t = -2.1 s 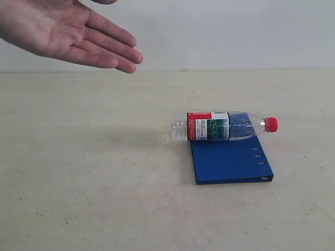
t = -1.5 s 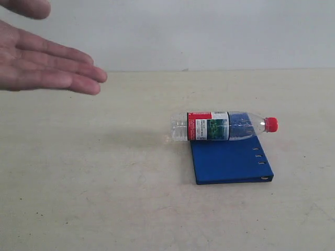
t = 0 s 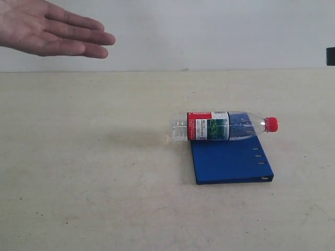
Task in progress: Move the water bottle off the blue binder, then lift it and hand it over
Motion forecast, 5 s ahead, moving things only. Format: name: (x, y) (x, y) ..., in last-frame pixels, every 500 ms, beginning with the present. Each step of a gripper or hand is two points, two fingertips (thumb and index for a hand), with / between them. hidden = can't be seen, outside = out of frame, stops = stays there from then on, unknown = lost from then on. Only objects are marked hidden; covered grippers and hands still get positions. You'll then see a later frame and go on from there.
clear water bottle with red cap: (224, 126) (224, 126) (224, 126) (224, 126) (224, 126) (224, 126) (224, 126) (221, 124) (218, 124) (225, 117) (247, 102)
human hand: (71, 0)/(103, 28) (52, 2)/(77, 43) (52, 5)/(73, 50) (53, 10)/(74, 55) (53, 15)/(75, 60) (66, 35)/(84, 77) (86, 64)/(99, 102) (80, 75)/(93, 109) (70, 81)/(85, 114) (65, 82)/(81, 114) (63, 82)/(79, 114)
robot's right gripper: outside (270, 140)/(294, 123) (263, 122)/(293, 111) (260, 78)/(279, 107) (274, 119)/(289, 151) (260, 122)/(271, 153) (264, 121)/(278, 149) (256, 109)/(269, 136) (257, 112)/(263, 127) (256, 111)/(262, 125) (285, 73)/(295, 86)

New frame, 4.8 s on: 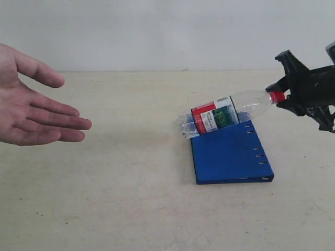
clear water bottle with red cap: (230, 111) (272, 87) (302, 94) (302, 92) stops
human hand: (63, 82)/(79, 114) (63, 82)/(80, 115) (96, 47)/(110, 82) (74, 28)/(91, 62) (44, 10)/(65, 39) (34, 0)/(46, 26) (41, 0)/(54, 13) (57, 0)/(76, 26) outside outside outside
robot's left gripper: outside outside outside outside outside outside outside outside (67, 167)/(69, 166) (148, 148)/(150, 149) (166, 155)/(187, 146)
robot's right gripper: (269, 89)/(278, 102) (310, 61)/(323, 72) (317, 46)/outside (313, 47)/outside outside (271, 197)/(271, 197) (268, 201)/(300, 208) (267, 174)/(297, 189) (264, 197)/(295, 207) (277, 175)/(304, 178) (255, 156)/(277, 167)

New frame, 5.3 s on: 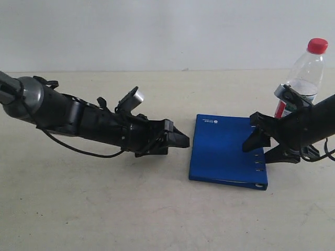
clear water bottle with red cap: (300, 89) (299, 90) (299, 90) (299, 90) (299, 90) (299, 90) (300, 89) (301, 89) (296, 87) (293, 86) (293, 86)
blue ring binder: (228, 152) (219, 152) (218, 151) (215, 150) (208, 149) (200, 148) (194, 146) (189, 143) (185, 139) (167, 146) (161, 137)
robot's left gripper: (171, 150)/(191, 142) (191, 144)/(208, 134) (210, 135)/(219, 126) (202, 153)/(203, 152) (197, 156)/(211, 148) (196, 144)/(198, 143) (178, 139)/(179, 138) (178, 139)/(178, 139) (178, 127)/(179, 126) (166, 133)/(168, 132) (114, 95)/(116, 91)
robot's right gripper: (242, 150)/(261, 161) (234, 150)/(251, 160) (233, 151)/(250, 161) (233, 153)/(249, 161) (231, 151)/(247, 160) (226, 148)/(241, 158) (233, 147)/(250, 154) (224, 127)/(245, 140) (206, 118)/(217, 136) (181, 131)/(187, 138) (177, 139)/(181, 143)

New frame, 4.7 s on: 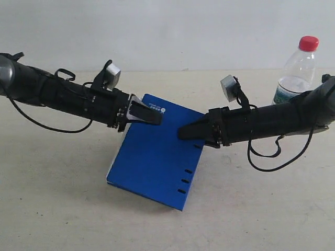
blue ring binder: (158, 152) (163, 127) (194, 108) (193, 32) (191, 11) (166, 21) (152, 30) (152, 36) (145, 46) (134, 56) (125, 46)
human hand: outside outside (175, 0)/(192, 0) outside outside outside (133, 0)/(129, 12) (135, 1)/(128, 16) (132, 2)/(120, 23) (126, 5)/(108, 30) (112, 4)/(95, 24)
robot's left gripper: (154, 127)/(162, 120) (102, 76)/(103, 75) outside outside outside outside outside outside outside outside outside
robot's right gripper: (177, 136)/(180, 141) (174, 139)/(178, 138) (206, 150)/(214, 141) outside outside outside outside (312, 223)/(312, 223) (309, 232)/(309, 232) outside outside

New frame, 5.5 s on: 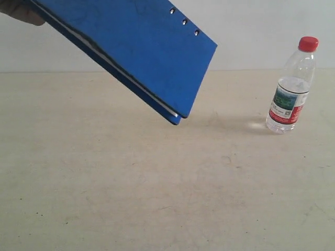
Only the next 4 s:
blue ring binder: (123, 30) (122, 28) (122, 25) (119, 30) (111, 47) (104, 65) (96, 82) (86, 100) (79, 114)
human hand: (102, 0)/(86, 13) (99, 0)/(84, 13) (96, 0)/(82, 13) (92, 4)/(78, 21) (85, 14)/(71, 40) (78, 24)/(64, 59) (66, 36)/(54, 77) (46, 51)/(37, 94) (29, 63)/(24, 107)

